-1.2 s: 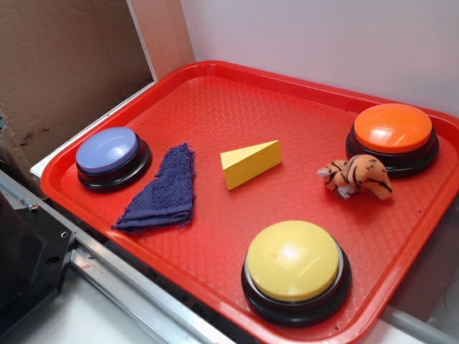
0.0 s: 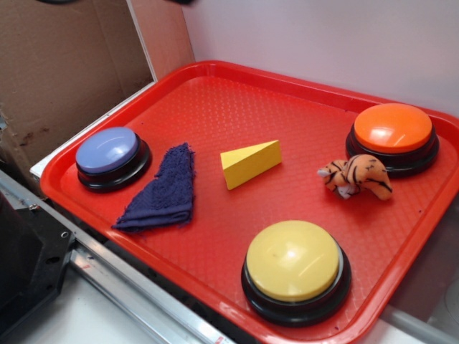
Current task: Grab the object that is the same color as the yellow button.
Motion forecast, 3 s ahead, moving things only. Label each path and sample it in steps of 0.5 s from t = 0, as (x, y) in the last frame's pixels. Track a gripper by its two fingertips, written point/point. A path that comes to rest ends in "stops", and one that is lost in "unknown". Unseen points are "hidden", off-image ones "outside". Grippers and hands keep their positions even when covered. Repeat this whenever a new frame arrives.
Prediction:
yellow triangular block: (250, 163) (250, 163) (250, 163) (250, 163) (250, 163) (238, 157) (194, 112)
robot's right gripper: outside/(188, 4) (231, 69)/(251, 92) (212, 132)/(228, 161) (226, 146)/(243, 173) (246, 159)/(259, 188) (244, 164)/(254, 186) (202, 135)/(213, 150)

